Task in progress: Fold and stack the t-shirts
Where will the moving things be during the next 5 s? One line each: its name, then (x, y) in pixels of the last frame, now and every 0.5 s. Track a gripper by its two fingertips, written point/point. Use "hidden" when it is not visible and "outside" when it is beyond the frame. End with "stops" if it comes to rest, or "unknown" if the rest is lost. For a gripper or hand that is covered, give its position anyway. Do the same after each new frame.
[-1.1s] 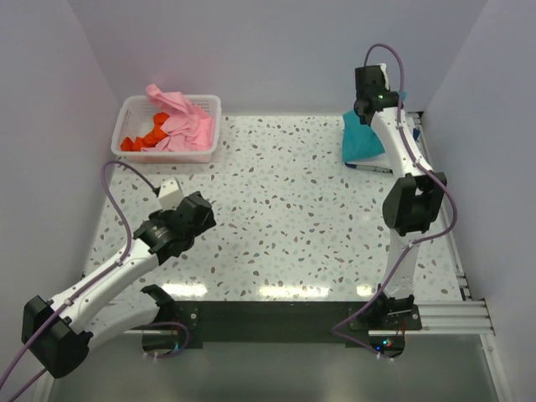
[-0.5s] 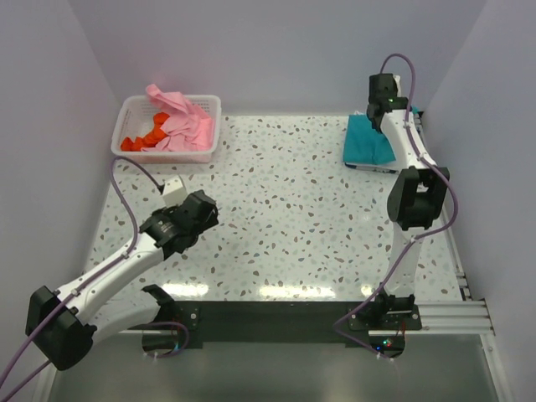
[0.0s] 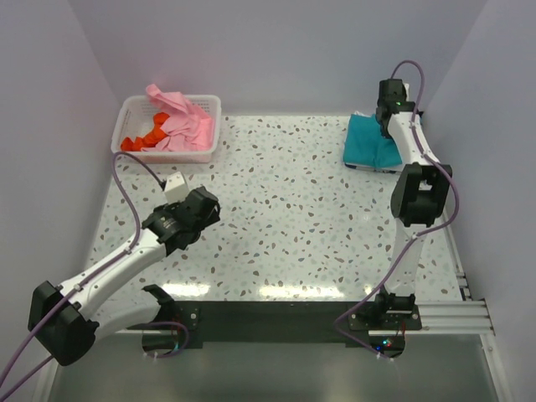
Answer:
robot's left gripper: (180, 225)/(208, 212) (180, 223)/(209, 211) (181, 223)/(209, 210) (180, 222)/(209, 209) (180, 217)/(208, 203) (183, 216)/(211, 203) stops
robot's right gripper: (400, 138)/(401, 138) (402, 143)/(406, 143) (400, 146)/(412, 147) (398, 144)/(425, 149) (391, 114)/(419, 122) (373, 126)/(398, 132) (380, 123)/(404, 130) (389, 117)/(413, 125) (401, 119)/(423, 131) (402, 138)/(422, 152) (413, 113)/(435, 128)

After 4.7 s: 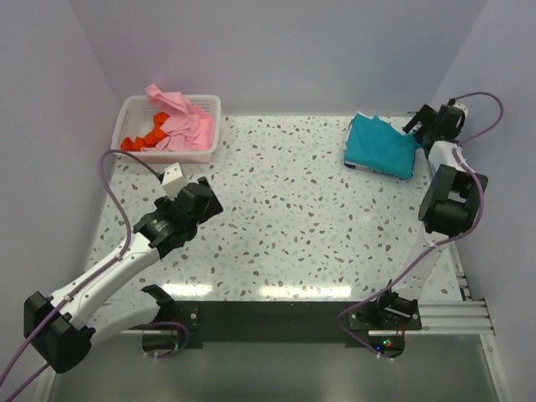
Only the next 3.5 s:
robot's left gripper: (186, 213)/(214, 200) (185, 216)/(214, 203) (185, 217)/(213, 204) (185, 218)/(213, 206) (187, 219)/(215, 207) (185, 218)/(212, 206) (182, 219)/(210, 206) (176, 225)/(204, 211)
robot's right gripper: (408, 127)/(429, 142) (404, 120)/(424, 135) (392, 113)/(413, 126) (389, 125)/(409, 138) (395, 110)/(415, 124) (383, 116)/(408, 127) (345, 189)/(371, 195) (344, 207)/(369, 213)

